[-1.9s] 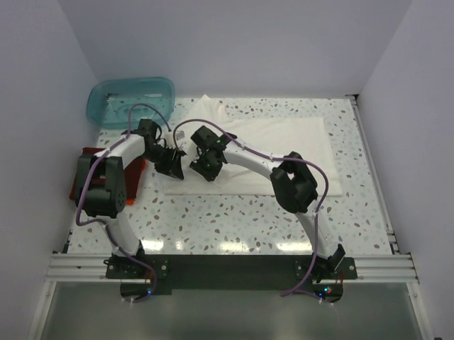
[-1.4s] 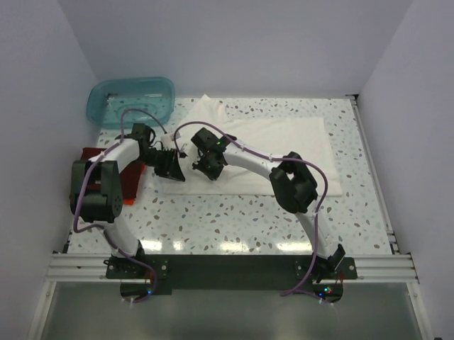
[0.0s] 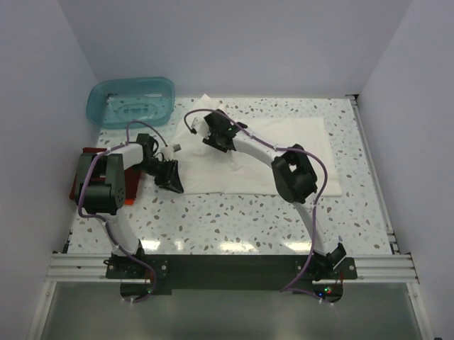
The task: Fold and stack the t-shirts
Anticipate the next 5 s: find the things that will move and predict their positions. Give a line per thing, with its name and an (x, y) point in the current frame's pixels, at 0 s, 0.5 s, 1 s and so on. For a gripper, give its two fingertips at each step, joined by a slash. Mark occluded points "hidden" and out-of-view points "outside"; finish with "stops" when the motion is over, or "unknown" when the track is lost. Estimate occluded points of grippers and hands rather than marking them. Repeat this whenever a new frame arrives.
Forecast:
white t-shirt: (252, 152) (252, 152) (252, 152) (250, 157) (249, 162) stops
robot's left gripper: (180, 191)/(183, 191) (175, 182)/(179, 182) (181, 179)/(186, 183) (175, 183)/(179, 186) (179, 181)/(183, 187) (190, 107)/(199, 114) (190, 101)/(200, 108) (187, 103)/(199, 110) (188, 107)/(199, 113) (190, 111)/(199, 116) (200, 114)/(200, 114)
robot's right gripper: (223, 145)/(226, 139) (255, 142)/(262, 132) (309, 174)/(314, 171) (316, 192)/(320, 188) (314, 182)/(320, 177) (312, 131)/(319, 128) (318, 131)/(327, 129) (317, 132)/(321, 131) (318, 132)/(318, 132) stops

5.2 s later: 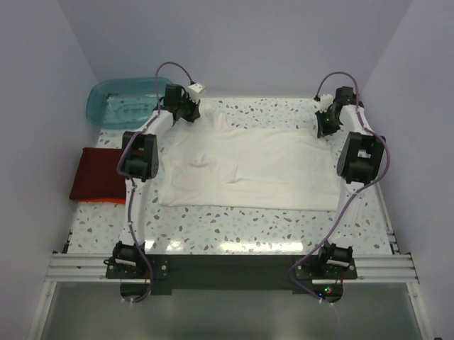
white t-shirt: (248, 164) (248, 164) (248, 164) (248, 164) (248, 164) (248, 164) (248, 164) (248, 164) (248, 165) (249, 169) (250, 175)
robot's left gripper: (200, 115)/(200, 115) (196, 104)/(198, 105) (193, 104)/(200, 108) (192, 109)/(201, 115) (197, 111)/(202, 115) (201, 115)/(201, 115) (199, 107)/(199, 107) (197, 107)/(197, 107) (192, 110)/(192, 110) (187, 122)/(187, 122) (183, 154)/(183, 154)
robot's right gripper: (319, 136)/(319, 136) (321, 133)/(321, 133) (317, 126)/(328, 123) (317, 131)/(323, 130) (319, 132)/(320, 132) (318, 132)/(318, 132) (317, 133)/(317, 133) (320, 128)/(320, 128) (322, 131)/(322, 131) (323, 137)/(323, 137) (323, 154)/(323, 154)

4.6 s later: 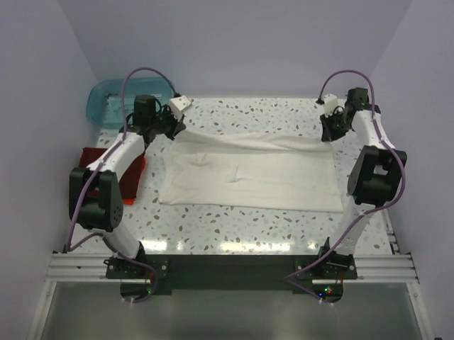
white t-shirt: (249, 170) (250, 178) stops
robot's left gripper: (185, 127)/(185, 127) (184, 160)/(184, 160) (183, 161)/(183, 161) (183, 157)/(183, 157) (185, 165)/(185, 165) (185, 151)/(191, 159) (189, 146)/(196, 154) (193, 156)/(198, 162) (200, 175)/(200, 178) (200, 184)/(202, 197) (201, 160)/(207, 171)
robot's right gripper: (323, 140)/(323, 140) (323, 154)/(323, 154) (324, 154)/(324, 154) (325, 154)/(325, 154) (326, 157)/(327, 156) (329, 161)/(334, 156) (310, 157)/(314, 153) (314, 160)/(318, 157) (321, 160)/(324, 157) (326, 162)/(329, 159) (324, 162)/(331, 156)

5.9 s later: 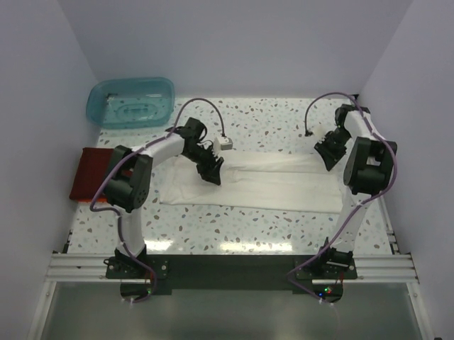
robot's left gripper: (218, 176)/(221, 183) (218, 178)/(221, 188) (205, 153)/(213, 162) (226, 157)/(233, 168) (228, 156)/(234, 168) (227, 156)/(234, 168) (225, 161)/(231, 172) (229, 170)/(230, 171) (222, 162)/(227, 170) (179, 149)/(187, 152) (171, 161)/(177, 161)
robot's right gripper: (328, 170)/(330, 168) (333, 185)/(335, 181) (326, 169)/(329, 165) (335, 162)/(342, 160) (328, 182)/(335, 181) (329, 183)/(335, 183) (333, 178)/(333, 178) (339, 171)/(339, 171) (337, 176)/(345, 174) (321, 157)/(327, 155) (231, 166)/(234, 162)

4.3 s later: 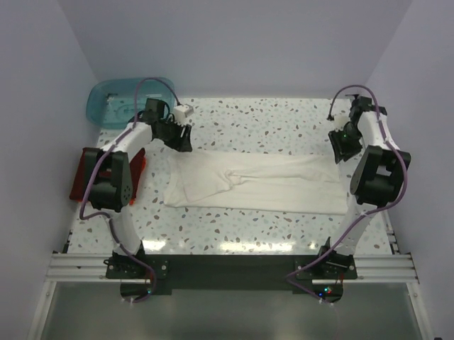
robot's left gripper: (184, 145)/(193, 150) (175, 161)/(182, 162) (172, 161)/(174, 161) (174, 169)/(176, 169) stops
robot's right gripper: (336, 162)/(343, 161) (259, 160)/(263, 156) (196, 181)/(199, 176) (185, 197)/(190, 190) (188, 192)/(188, 192) (184, 196)/(188, 191) (186, 193)/(186, 192) (187, 194)/(188, 192) (186, 196)/(189, 191) (189, 193)/(189, 193) (188, 191)/(188, 191)

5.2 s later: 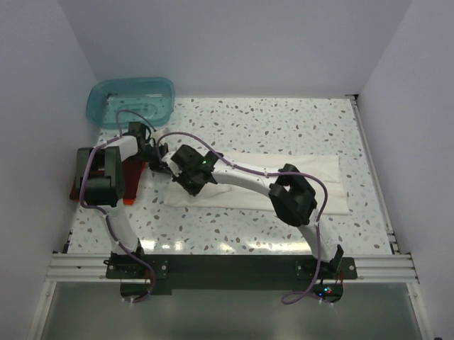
robot's left gripper: (176, 173)/(176, 173) (176, 173)/(176, 173) (175, 172)/(177, 172) (168, 159)/(173, 162) (191, 184)/(192, 196) (189, 190)/(188, 200) (200, 201)/(197, 208) (203, 202)/(198, 208) (200, 201)/(196, 205) (202, 191)/(202, 191) (206, 168)/(206, 168)
robot's right gripper: (190, 193)/(190, 193) (195, 197)/(195, 197) (194, 198)/(198, 192) (227, 180)/(230, 176) (231, 189)/(236, 185) (237, 184)/(237, 184) (239, 186)/(240, 186) stops

